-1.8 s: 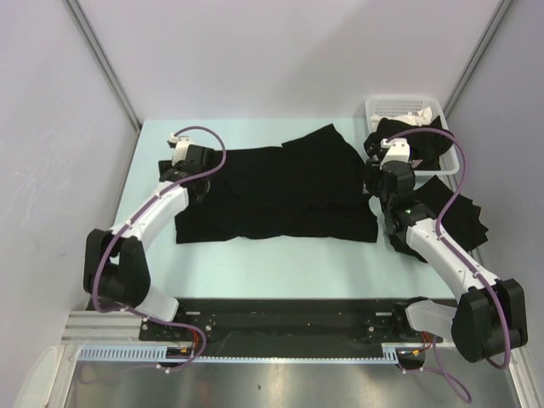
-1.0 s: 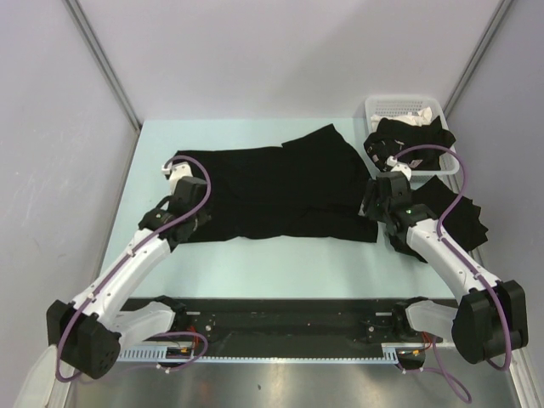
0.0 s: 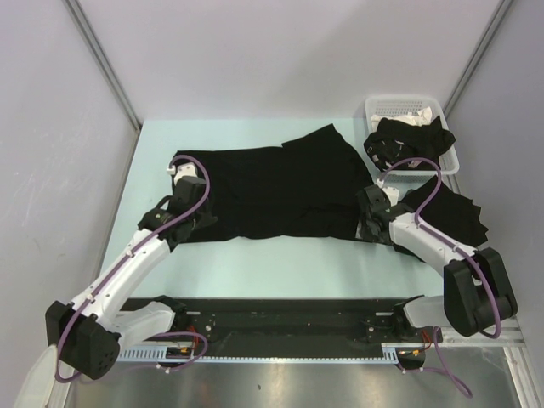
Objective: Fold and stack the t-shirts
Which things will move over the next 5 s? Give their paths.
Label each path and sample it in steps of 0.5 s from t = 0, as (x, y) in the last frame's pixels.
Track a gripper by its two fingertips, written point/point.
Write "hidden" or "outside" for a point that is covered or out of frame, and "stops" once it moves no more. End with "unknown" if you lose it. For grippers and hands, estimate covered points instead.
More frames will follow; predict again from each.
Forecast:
robot's left gripper: (205, 215)/(211, 213) (204, 211)/(211, 210) (205, 210)/(211, 208) (209, 208)/(215, 206) (210, 209)/(217, 207) (209, 230)/(217, 228) (194, 233)/(211, 228) (184, 233)/(204, 224) (182, 238)/(202, 228) (178, 241)/(198, 230) (177, 247)/(193, 238)
robot's right gripper: (365, 236)/(382, 240) (367, 239)/(380, 241) (374, 239)/(374, 239) (385, 234)/(385, 234) (384, 237)/(386, 238) (380, 217)/(406, 224) (384, 207)/(415, 214) (384, 205)/(417, 211) (381, 199)/(413, 206) stops

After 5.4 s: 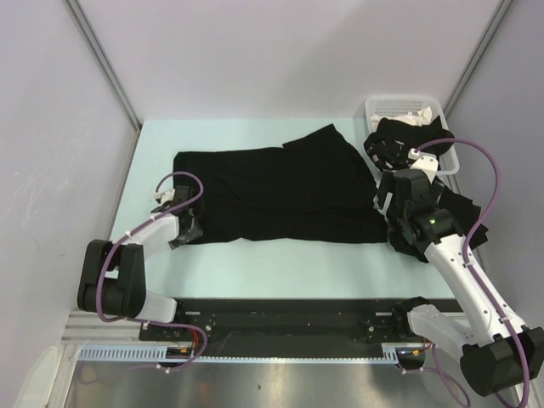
black t-shirt: (282, 192) (282, 192) (282, 192) (281, 192) (276, 194) (272, 195) stops
robot's left gripper: (178, 244)/(191, 237) (183, 240)/(183, 240) (180, 241)/(180, 241) (169, 237)/(169, 237) (159, 239)/(159, 239) (153, 243)/(153, 243) (149, 241)/(154, 239) (142, 241)/(157, 234) (162, 216)/(172, 209) (182, 186)/(197, 177) (186, 175)/(208, 161)
robot's right gripper: (385, 196)/(418, 203) (386, 196)/(419, 203) (386, 194)/(419, 202) (385, 192)/(418, 199) (385, 192)/(418, 199) (384, 192)/(417, 198) (382, 193)/(414, 198) (379, 194)/(412, 198) (364, 179)/(395, 182) (332, 128)/(362, 128) (348, 122)/(374, 125)

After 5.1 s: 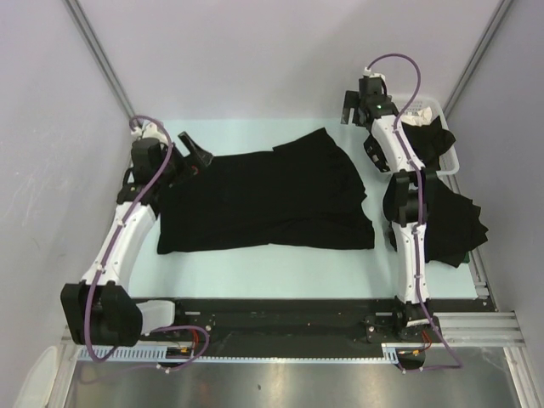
robot's left gripper: (189, 168)/(211, 155) (203, 162)/(226, 152) (214, 162)/(238, 155) (220, 157)/(243, 151) (222, 151)/(245, 145) (224, 149)/(247, 143) (224, 149)/(247, 143) (220, 163)/(243, 156) (204, 167)/(227, 157) (191, 164)/(213, 153) (166, 157)/(186, 143)
robot's right gripper: (347, 121)/(373, 123) (325, 124)/(348, 126) (319, 128)/(340, 131) (318, 126)/(337, 130) (317, 126)/(335, 132) (317, 130)/(333, 135) (321, 134)/(327, 136) (324, 137)/(324, 137) (327, 140)/(327, 140) (332, 134)/(332, 134) (334, 144)/(334, 144)

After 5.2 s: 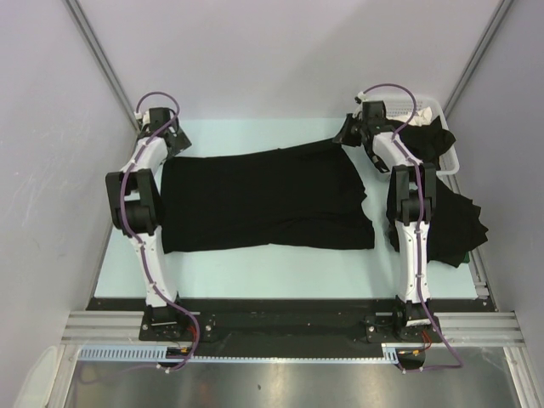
robot's left gripper: (162, 161)/(183, 148) (160, 165)/(175, 155) (166, 170)/(178, 161) (167, 167)/(179, 158) (165, 158)/(177, 149) (168, 161)/(176, 155) (171, 159)/(171, 159) (170, 163)/(170, 163) (161, 156)/(161, 156) (162, 162)/(162, 162) (165, 179)/(165, 179)
robot's right gripper: (335, 141)/(335, 141) (335, 141)/(335, 141) (334, 142)/(334, 142) (331, 144)/(331, 144) (331, 145)/(331, 145) (333, 146)/(333, 146) (332, 146)/(332, 146) (333, 141)/(333, 141) (335, 135)/(335, 135) (343, 141)/(343, 141) (348, 152)/(348, 152)

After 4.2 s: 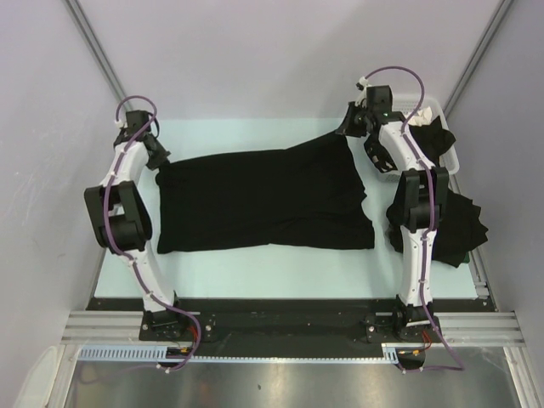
black t-shirt: (268, 198) (269, 203) (271, 209) (273, 214) stops
robot's left gripper: (163, 164)/(163, 164) (162, 166)/(162, 166) (171, 186)/(171, 186) (176, 193)/(176, 193) (170, 203)/(170, 203) (165, 208)/(172, 204) (162, 203)/(174, 195) (185, 191)/(186, 190) (200, 175)/(219, 162) (214, 151)/(227, 144) (229, 157)/(232, 152)
robot's right gripper: (338, 133)/(338, 133) (345, 146)/(345, 146) (351, 166)/(351, 166) (353, 187)/(353, 187) (354, 193)/(354, 193) (350, 196)/(359, 199) (353, 171)/(365, 174) (350, 168)/(360, 171) (327, 163)/(336, 163) (330, 156)/(340, 156) (328, 162)/(339, 160)

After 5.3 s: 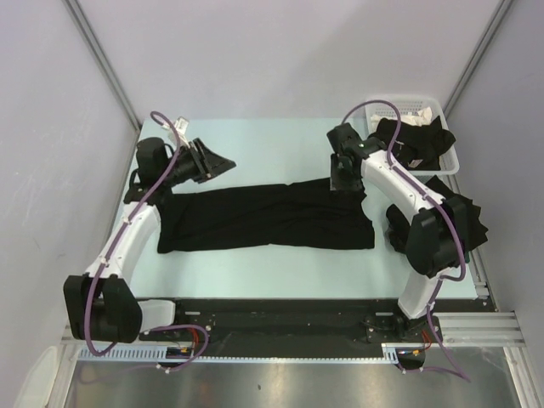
robot's left gripper: (229, 166)/(234, 163) (218, 196)/(218, 196) (218, 194)/(218, 194) (218, 194)/(225, 191) (218, 190)/(225, 187) (218, 190)/(226, 187) (219, 189)/(227, 186) (220, 188)/(228, 185) (221, 188)/(230, 184) (221, 189)/(230, 186) (221, 194)/(230, 191)
robot's right gripper: (336, 191)/(345, 191) (332, 196)/(332, 196) (344, 197)/(352, 199) (347, 195)/(365, 200) (346, 198)/(361, 202) (351, 202)/(351, 202) (351, 208)/(351, 208) (347, 217)/(347, 217) (343, 232)/(347, 233) (341, 220)/(354, 222) (308, 197)/(322, 196)

